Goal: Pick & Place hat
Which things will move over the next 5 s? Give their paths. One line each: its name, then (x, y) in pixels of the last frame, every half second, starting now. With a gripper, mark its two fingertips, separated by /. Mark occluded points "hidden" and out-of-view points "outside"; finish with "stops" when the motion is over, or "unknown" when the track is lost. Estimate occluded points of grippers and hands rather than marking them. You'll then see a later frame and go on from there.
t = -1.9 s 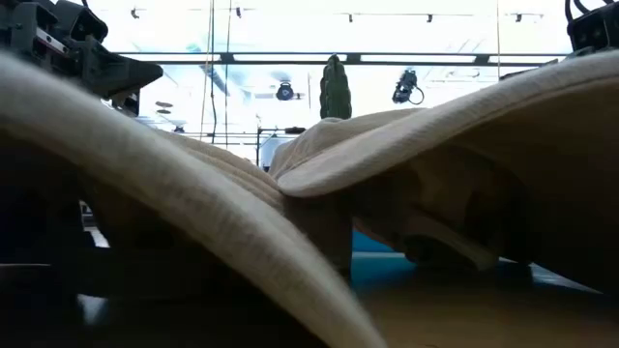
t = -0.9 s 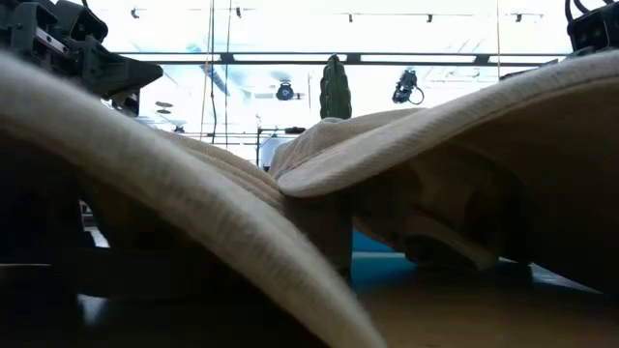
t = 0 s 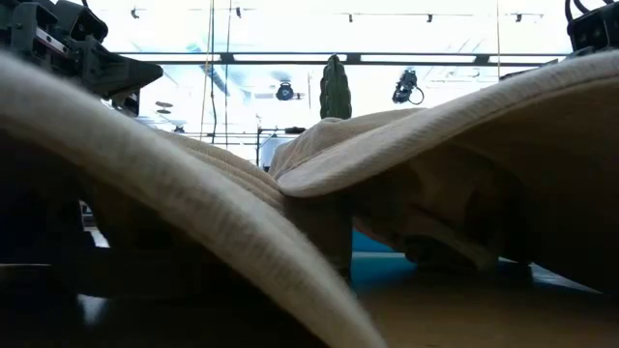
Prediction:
robot's right gripper: (501, 81)/(497, 82) (500, 80)/(497, 80) outside outside outside outside outside outside outside (556, 9)/(547, 16) outside/(554, 29)

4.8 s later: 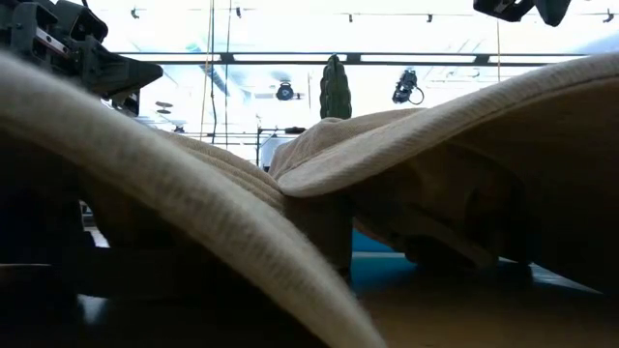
blue cap: hidden hidden hidden hidden hidden (468, 70) (389, 112) hidden hidden hidden hidden
robot's right gripper: outside/(550, 25) outside/(597, 57) outside outside outside (488, 50)/(487, 50) (393, 99)/(393, 99) (385, 146)/(385, 146) (390, 185)/(389, 186) (415, 183)/(405, 191) (426, 107)/(408, 121)

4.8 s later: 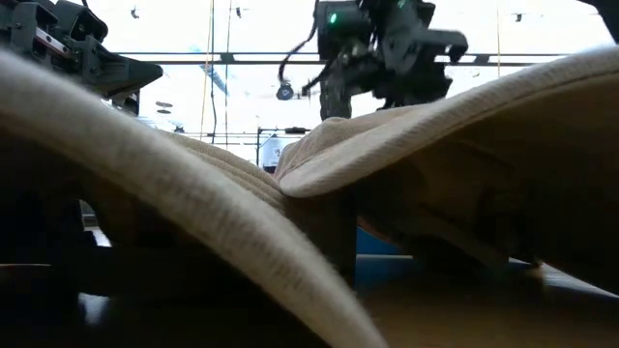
dark blue cap: hidden hidden hidden hidden hidden (455, 116) (434, 125) hidden hidden hidden hidden
robot's right gripper: (417, 148)/(403, 163) (453, 84)/(431, 97) (542, 139)/(512, 145) (590, 214)/(552, 214) (566, 204)/(564, 204) (486, 116)/(486, 116) (438, 100)/(438, 100) (407, 116)/(407, 116) (393, 176)/(393, 176) (384, 207)/(384, 207) (386, 180)/(383, 186)

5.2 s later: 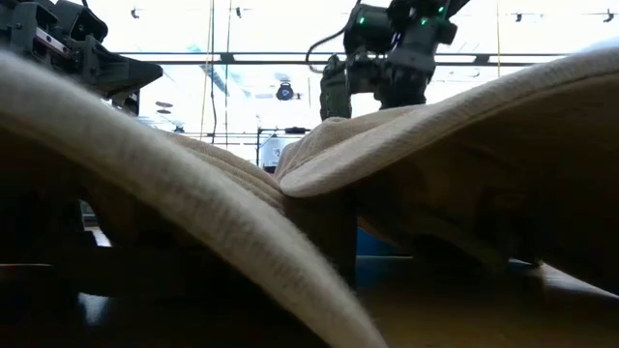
beige cap: (470, 170) (470, 170) (470, 170) (470, 170) (460, 174) (439, 156) (369, 54) (321, 82) (288, 101) hidden hidden
robot's right gripper: (381, 145)/(379, 156) (390, 102)/(386, 126) (441, 35)/(408, 77) (464, 18)/(413, 82) (493, 94)/(426, 162) (496, 118)/(493, 121) (379, 14)/(379, 15) (308, 52)/(308, 52) (284, 84)/(284, 84) (267, 91)/(267, 91) (252, 161)/(252, 161)

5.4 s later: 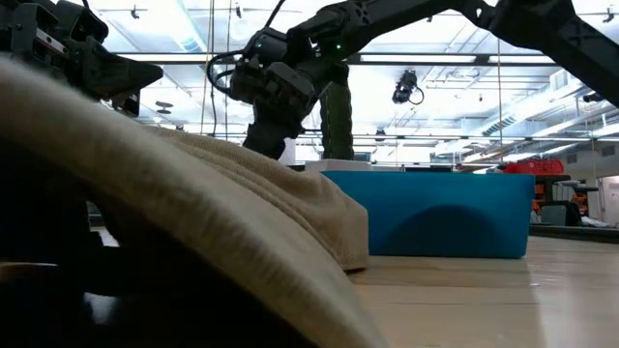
robot's left gripper: (161, 71)/(161, 71) (161, 71)/(161, 70) (161, 71)/(161, 71) (161, 71)/(161, 71) (161, 71)/(161, 71) (161, 71)/(161, 71) (161, 71)/(161, 71) (161, 71)/(161, 71) (161, 50)/(161, 50) outside outside
robot's right gripper: (246, 152)/(244, 160) (286, 91)/(277, 120) (402, 62)/(375, 80) (422, 52)/(412, 69) (472, 32)/(461, 51) (504, 18)/(488, 38) (486, 86)/(475, 92) (489, 98)/(475, 101) stops

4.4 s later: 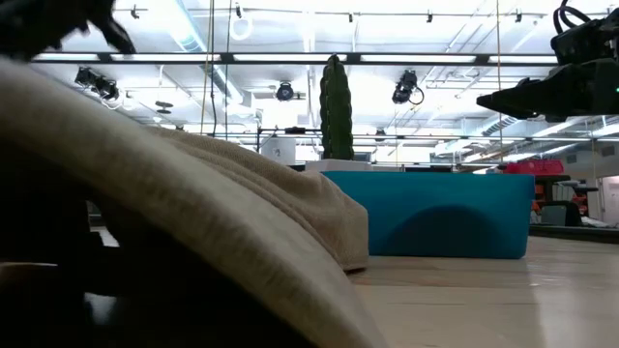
beige cap: hidden hidden hidden hidden hidden hidden hidden hidden hidden (65, 102) (151, 130)
robot's left gripper: outside outside outside outside outside outside outside outside outside outside (211, 88)/(211, 88)

